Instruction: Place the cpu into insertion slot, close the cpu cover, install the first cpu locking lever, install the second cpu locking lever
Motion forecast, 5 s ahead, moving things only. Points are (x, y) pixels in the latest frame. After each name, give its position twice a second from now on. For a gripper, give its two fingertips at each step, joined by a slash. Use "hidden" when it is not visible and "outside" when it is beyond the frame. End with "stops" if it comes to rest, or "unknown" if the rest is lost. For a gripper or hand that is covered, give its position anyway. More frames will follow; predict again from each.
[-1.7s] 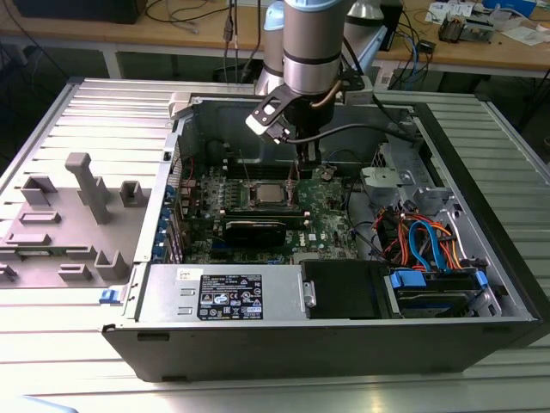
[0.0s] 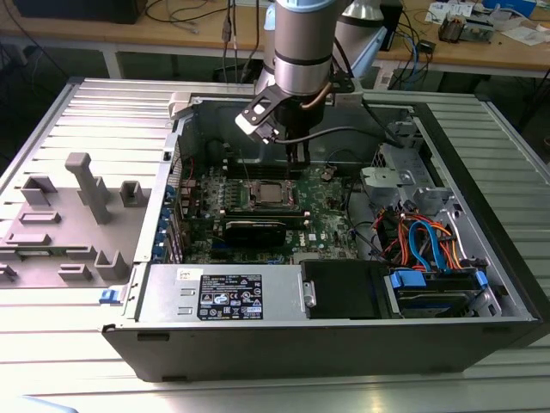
metal cpu cover: (284, 182) (284, 182) (282, 182) (278, 183) (275, 186) (272, 189) stops
gripper: (294, 178)/(294, 178) (291, 179)/(291, 179) (288, 179)/(288, 179) (285, 180)/(285, 180) (285, 181)/(285, 180) (278, 182)/(278, 181) stops

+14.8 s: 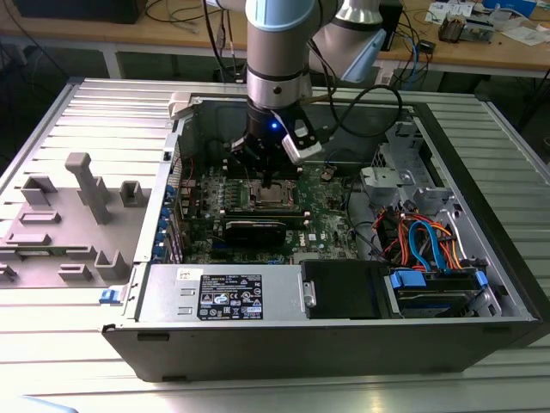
gripper: (267, 185)/(267, 185) (265, 186)/(265, 186) (265, 186)/(264, 186) (262, 187)/(261, 187) (261, 189)/(260, 189) (259, 190)/(259, 190) stops

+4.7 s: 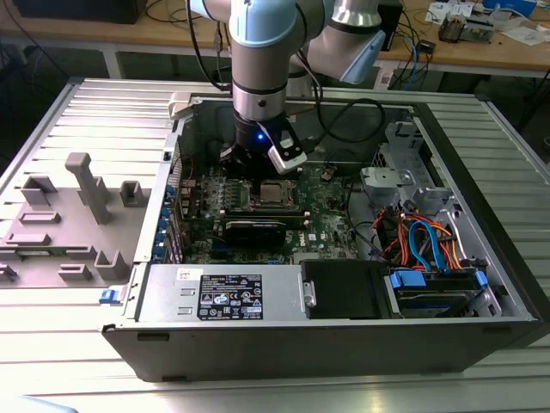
cpu locking lever: (281, 192) (274, 197) (270, 200) stops
gripper: (256, 193)/(256, 193) (256, 193)/(256, 193) (256, 193)/(256, 193) (256, 194)/(256, 194) (256, 192)/(256, 192) (256, 189)/(256, 189) (256, 184)/(256, 184) (256, 184)/(256, 184) (263, 184)/(263, 184) (267, 183)/(267, 183) (269, 182)/(268, 182)

